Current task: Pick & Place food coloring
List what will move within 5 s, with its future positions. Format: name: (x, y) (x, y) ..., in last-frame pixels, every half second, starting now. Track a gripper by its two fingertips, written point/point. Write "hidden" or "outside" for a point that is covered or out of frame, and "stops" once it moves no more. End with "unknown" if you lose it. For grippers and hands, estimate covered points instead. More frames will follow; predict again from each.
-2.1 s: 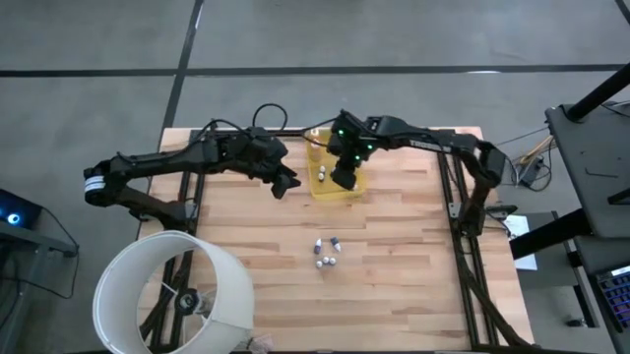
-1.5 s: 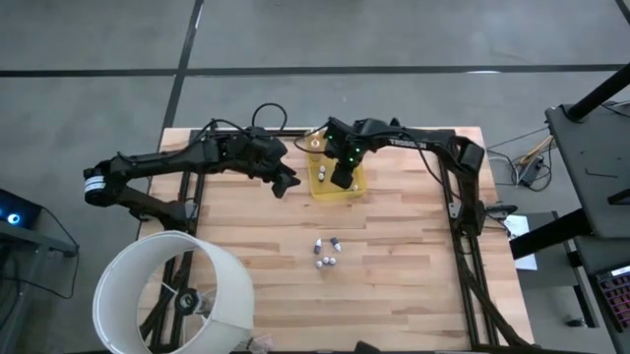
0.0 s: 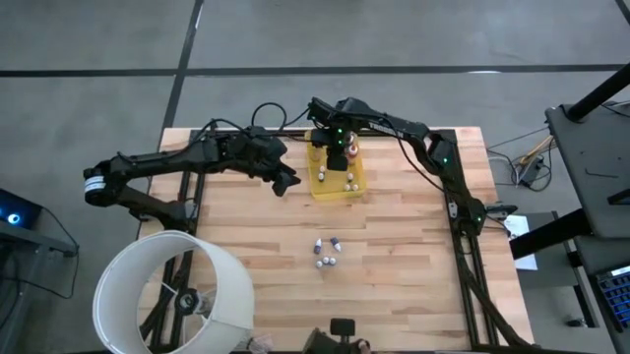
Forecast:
robot's left gripper: (296, 173)/(301, 180) (296, 173)/(301, 180) (295, 173)/(301, 180) (295, 173)/(301, 180) (295, 172)/(300, 179) (295, 172)/(300, 179) (295, 172)/(300, 179) (295, 172)/(300, 179) (295, 173)/(300, 180) (304, 182)/(306, 191) (307, 202)/(308, 212)
robot's right gripper: (331, 156)/(331, 153) (332, 152)/(332, 150) (330, 153)/(330, 150) (329, 155)/(329, 153) (331, 158)/(331, 155) (330, 159)/(331, 154) (331, 157)/(332, 150) (333, 154)/(334, 148) (341, 167)/(340, 161) (368, 196)/(367, 189) (363, 211)/(362, 205)

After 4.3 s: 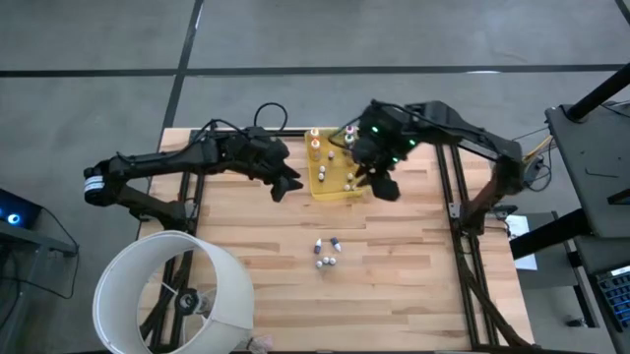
robot's left gripper: (300, 177)/(303, 185) (306, 195)/(307, 205) (308, 202)/(309, 212) (308, 201)/(309, 211) (298, 207)/(299, 218) (290, 208)/(291, 219) (279, 209)/(280, 218) stops
robot's right gripper: (358, 185)/(356, 178) (369, 204)/(368, 199) (358, 226)/(356, 220) (351, 246)/(349, 240) (342, 257)/(340, 248) (338, 261)/(339, 248) (337, 263)/(337, 250) (335, 261)/(337, 248) (329, 269)/(329, 255) stops

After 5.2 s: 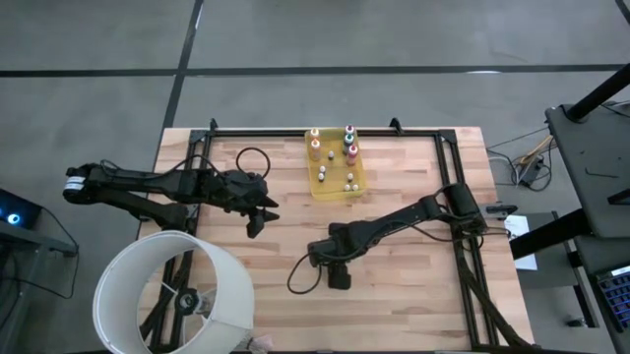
robot's right gripper: (332, 267)/(332, 255) (331, 266)/(331, 257) (333, 264)/(333, 260) (336, 244)/(337, 240) (333, 189)/(335, 187) (336, 183)/(338, 181) (331, 182)/(333, 179) (331, 182)/(333, 180) (332, 178)/(334, 176) stops

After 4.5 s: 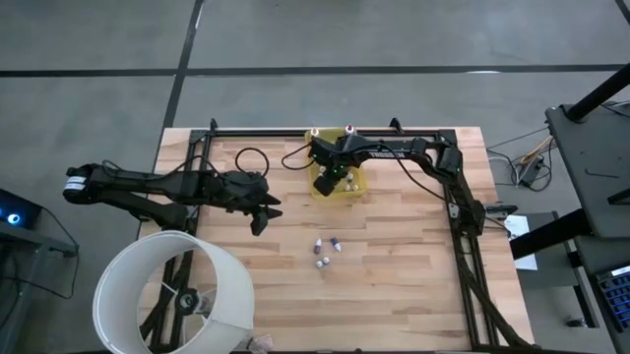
robot's left gripper: (280, 204)/(283, 213) (281, 204)/(283, 213) (281, 204)/(283, 213) (281, 204)/(283, 213) (280, 202)/(283, 210) (282, 201)/(285, 210) (293, 217)/(294, 226) (299, 222)/(304, 230) (308, 230)/(316, 235) (312, 242)/(321, 245) (310, 245)/(320, 248)
robot's right gripper: (332, 178)/(334, 176) (329, 178)/(334, 174) (329, 180)/(336, 172) (327, 189)/(333, 181) (329, 223)/(335, 213) (337, 247)/(344, 237) (340, 253)/(348, 242) (367, 224)/(375, 213) (392, 195)/(399, 183) (398, 187)/(404, 174) (399, 181)/(405, 169)

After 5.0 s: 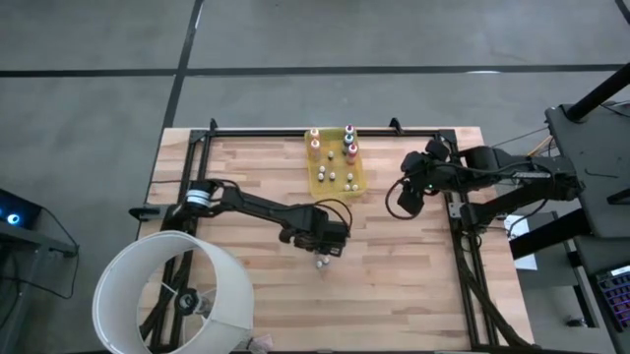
robot's left gripper: (310, 245)/(320, 248) (309, 247)/(319, 249) (309, 246)/(318, 249) (308, 246)/(318, 249) (311, 247)/(315, 249) (315, 241)/(319, 243) (331, 215)/(334, 217) (344, 208)/(345, 210) stops
robot's right gripper: (399, 181)/(405, 169) (398, 180)/(404, 168) (397, 180)/(403, 168) (397, 180)/(403, 167) (397, 180)/(403, 167) (395, 184)/(400, 171) (383, 190)/(384, 176) (379, 197)/(373, 182) (365, 203)/(356, 189) (358, 207)/(350, 193) (360, 214)/(350, 200)

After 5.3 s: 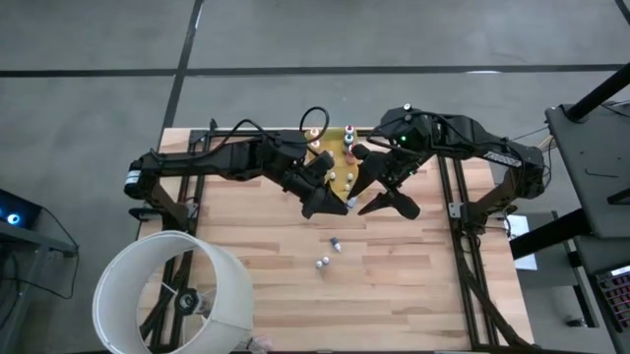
small purple food coloring bottle: (350, 204) (351, 204) (351, 204) (357, 206) (356, 186) (354, 174) (354, 162) hidden hidden hidden hidden
robot's left gripper: (348, 209)/(348, 211) (348, 209)/(348, 211) (348, 209)/(348, 211) (344, 207)/(345, 212) (328, 190)/(333, 198) (320, 182)/(325, 191) (291, 173)/(298, 181) stops
robot's right gripper: (359, 214)/(350, 201) (351, 212)/(347, 206) (351, 211)/(348, 206) (359, 211)/(356, 207) (356, 192)/(354, 188) (358, 177)/(358, 173) (351, 165)/(352, 162) (339, 162)/(339, 159) (332, 162)/(332, 158) (332, 163)/(333, 160) (334, 166)/(335, 163)

